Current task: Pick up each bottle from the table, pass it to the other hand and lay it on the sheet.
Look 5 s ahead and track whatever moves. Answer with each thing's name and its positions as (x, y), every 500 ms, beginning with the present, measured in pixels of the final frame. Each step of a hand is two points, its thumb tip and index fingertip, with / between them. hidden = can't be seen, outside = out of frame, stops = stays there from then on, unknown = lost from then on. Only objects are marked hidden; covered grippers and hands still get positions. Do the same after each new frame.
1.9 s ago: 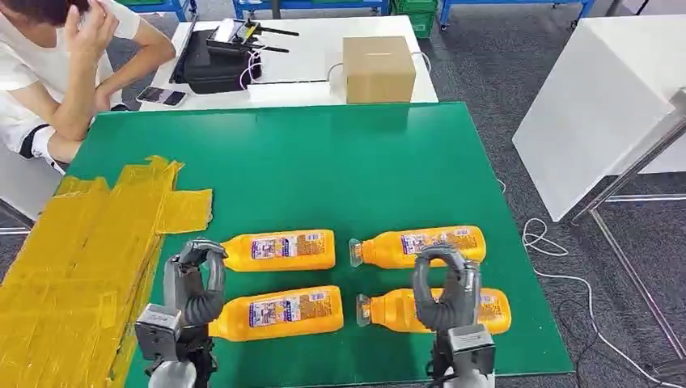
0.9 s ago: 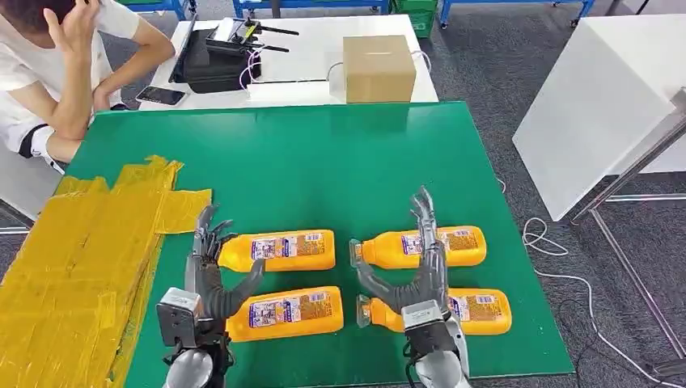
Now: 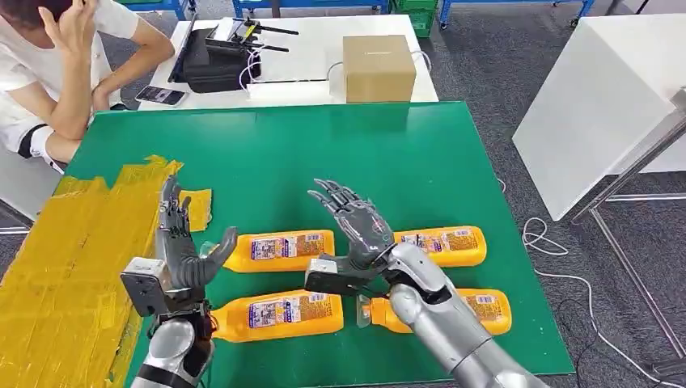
orange detergent bottle: (272, 251) (272, 251) (272, 251) (272, 251) (272, 251) (272, 252) (272, 255) (272, 256) (275, 256) (288, 247) (338, 207)
left robot hand: (233, 228)/(173, 177) (208, 218)/(141, 177) (193, 215)/(121, 182) (195, 207)/(124, 173) (200, 200)/(130, 164) (207, 196)/(139, 161) (215, 193)/(148, 158) (221, 191)/(156, 156) (223, 195)/(159, 159) (224, 199)/(160, 163) (217, 211)/(151, 174)
right robot hand: (322, 257)/(315, 179) (307, 260)/(299, 184) (301, 258)/(295, 185) (309, 248)/(303, 187) (307, 247)/(297, 198) (305, 258)/(295, 210) (305, 271)/(296, 223) (307, 281)/(299, 232) (313, 279)/(307, 232) (324, 272)/(323, 228) (350, 245)/(368, 209)
human hand on the left: (42, 9)/(78, 0) (46, 7)/(82, 0) (50, 7)/(86, 0) (75, 12)/(108, 0) (70, 13)/(105, 0) (64, 13)/(98, 0) (59, 12)/(93, 0) (58, 12)/(90, 0) (68, 14)/(101, 0) (76, 15)/(109, 0) (76, 15)/(109, 1)

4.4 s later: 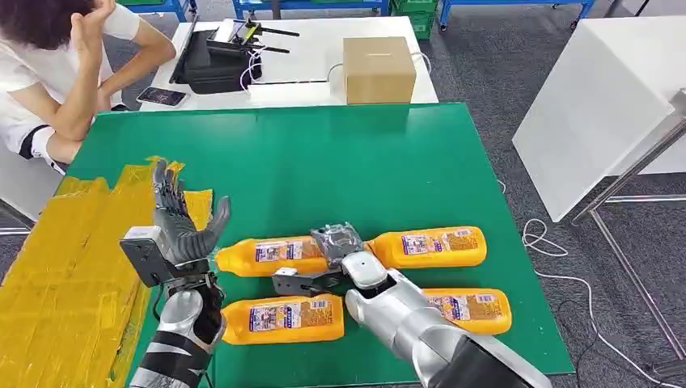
orange detergent bottle: (278, 255) (328, 215) (378, 174) (374, 182) (359, 197) (359, 195) (295, 213) (268, 200) (266, 201) (260, 209) (240, 229)
left robot hand: (225, 197)/(162, 161) (219, 208)/(153, 172) (212, 220)/(144, 183) (240, 236)/(200, 188) (270, 250)/(258, 190) (272, 249)/(259, 188) (273, 244)/(257, 188) (289, 253)/(265, 192) (290, 253)/(267, 189) (289, 253)/(272, 179) (278, 251)/(265, 174)
right robot hand: (318, 278)/(314, 232) (345, 251)/(359, 213) (371, 224)/(404, 194) (360, 237)/(398, 205) (344, 255)/(383, 219) (342, 253)/(383, 218) (317, 263)/(336, 208) (305, 247)/(315, 185) (305, 247)/(314, 183) (301, 248)/(308, 184) (285, 262)/(288, 199)
human hand on the left: (76, 15)/(109, 0) (76, 15)/(109, 0) (75, 15)/(109, 1) (75, 15)/(109, 1) (75, 17)/(108, 0) (76, 26)/(101, 2) (77, 32)/(84, 7) (91, 28)/(94, 17) (78, 12)/(86, 11) (59, 10)/(68, 0) (64, 6)/(74, 0)

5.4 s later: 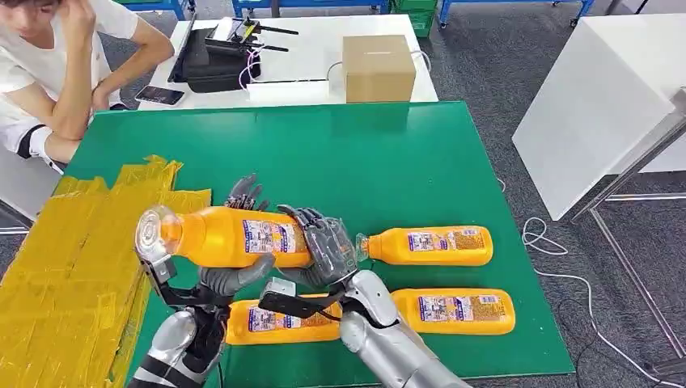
orange detergent bottle: (232, 238) (210, 229) (202, 226) (163, 221) (103, 218) (90, 235) (94, 270) (97, 280) (99, 261) (100, 255) (110, 247)
left robot hand: (271, 257)/(254, 176) (252, 239)/(229, 193) (243, 233)/(211, 187) (211, 219)/(163, 179) (156, 204)/(95, 176) (134, 223)/(85, 195) (129, 270)/(106, 235) (126, 289)/(119, 250) (123, 273)/(122, 232) (121, 269)/(124, 225) (136, 264)/(140, 210)
right robot hand: (278, 269)/(279, 207) (270, 265)/(268, 203) (269, 262)/(266, 197) (285, 262)/(299, 182) (322, 268)/(365, 166) (346, 277)/(389, 172) (353, 288)/(396, 183) (352, 292)/(392, 186) (343, 290)/(377, 181) (339, 290)/(371, 182) (338, 290)/(370, 183)
human hand on the left: (62, 6)/(71, 0) (62, 5)/(72, 0) (74, 7)/(85, 0) (84, 13)/(93, 5) (64, 14)/(78, 7) (32, 11)/(55, 6) (41, 33)/(58, 22) (30, 33)/(43, 23) (6, 12)/(17, 7) (5, 9)/(17, 0) (5, 9)/(17, 0)

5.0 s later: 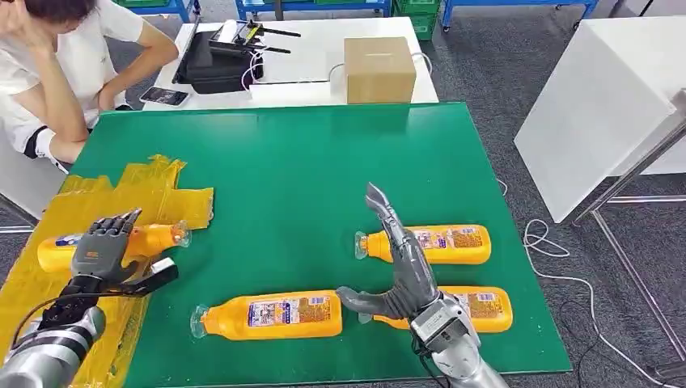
orange detergent bottle: (110, 247) (133, 251) (134, 253) (135, 257) (136, 260) (136, 262) (136, 262) (136, 262) (136, 262) (136, 262) (124, 255)
left robot hand: (136, 264)/(140, 210) (162, 260)/(155, 204) (166, 255)/(153, 198) (174, 248)/(151, 192) (195, 227)/(150, 170) (208, 208)/(146, 147) (212, 199)/(144, 132) (208, 200)/(133, 132) (207, 201)/(132, 136) (207, 206)/(131, 140) (208, 208)/(132, 140)
right robot hand: (338, 290)/(370, 183) (333, 289)/(364, 187) (333, 289)/(364, 188) (332, 289)/(364, 190) (316, 310)/(315, 231) (302, 327)/(271, 266) (294, 332)/(253, 279) (298, 336)/(258, 283) (303, 335)/(268, 284) (307, 329)/(276, 276) (308, 325)/(283, 269)
human hand on the left: (5, 9)/(17, 0) (4, 9)/(16, 0) (4, 9)/(16, 0) (4, 9)/(16, 0) (4, 9)/(16, 0) (4, 9)/(16, 0) (4, 9)/(16, 0) (4, 9)/(16, 0) (20, 34)/(29, 30) (100, 162)/(93, 183) (112, 226)/(96, 252)

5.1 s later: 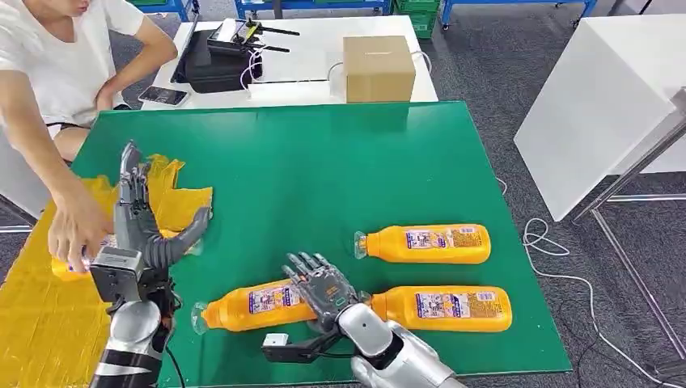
orange detergent bottle: (121, 253) (135, 177) (146, 115) (148, 103) stops
orange detergent bottle: (271, 303) (272, 296) (270, 293) (283, 270) (299, 241) (347, 210) (424, 188) (386, 170) (318, 179) (293, 193) (280, 206)
left robot hand: (208, 208)/(132, 140) (205, 208)/(128, 139) (201, 205)/(120, 137) (197, 209)/(114, 137) (192, 214)/(107, 137) (198, 228)/(119, 143) (226, 245)/(199, 159) (262, 228)/(250, 155) (272, 218)/(260, 149) (276, 221)/(265, 148) (280, 226)/(270, 148)
right robot hand: (309, 324)/(284, 268) (308, 315)/(289, 270) (308, 311)/(288, 267) (316, 298)/(307, 250) (326, 282)/(332, 228) (354, 258)/(380, 213) (393, 238)/(445, 209) (365, 224)/(413, 190) (325, 235)/(354, 185) (310, 245)/(330, 192) (301, 254)/(317, 201)
human hand on the left: (111, 236)/(93, 262) (119, 167)/(118, 200) (126, 122)/(135, 138) (124, 83)/(137, 89) (120, 46)/(136, 44) (113, 33)/(126, 37) (99, 21)/(110, 31) (86, 12)/(98, 23) stops

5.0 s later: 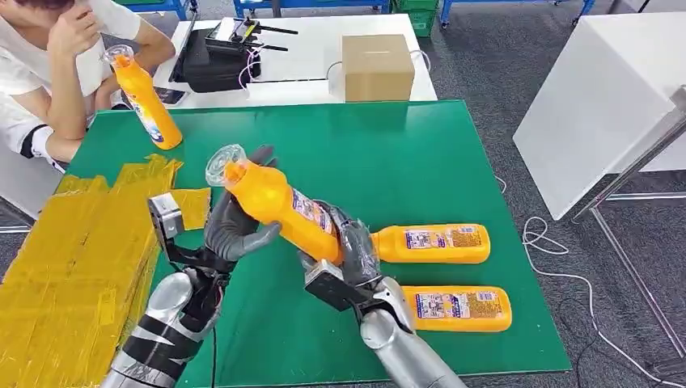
orange detergent bottle: (280, 206) (272, 210) (243, 205) (197, 194) (156, 189) (108, 215) (92, 243) (103, 241) (128, 226) (139, 216) (139, 217)
left robot hand: (280, 226)/(270, 148) (273, 223)/(265, 158) (256, 214)/(238, 163) (232, 203)/(194, 160) (195, 199)/(159, 158) (157, 226)/(155, 181) (140, 249)/(135, 206) (166, 253)/(149, 206) (206, 255)/(173, 204) (207, 252)/(164, 197) (200, 243)/(147, 187)
right robot hand: (301, 254)/(317, 201) (296, 257)/(310, 203) (303, 259)/(331, 193) (318, 260)/(367, 175) (359, 253)/(427, 161) (406, 244)/(484, 159) (413, 243)/(490, 160) (420, 241)/(499, 161) (427, 240)/(508, 162) stops
human hand on the left: (85, 11)/(95, 20) (84, 12)/(95, 21) (85, 13)/(96, 21) (87, 14)/(98, 20) (88, 16)/(99, 21) (82, 15)/(92, 12) (79, 14)/(87, 5) (80, 17)/(89, 8) (83, 17)/(91, 7) (84, 19)/(95, 16) (81, 20)/(93, 18)

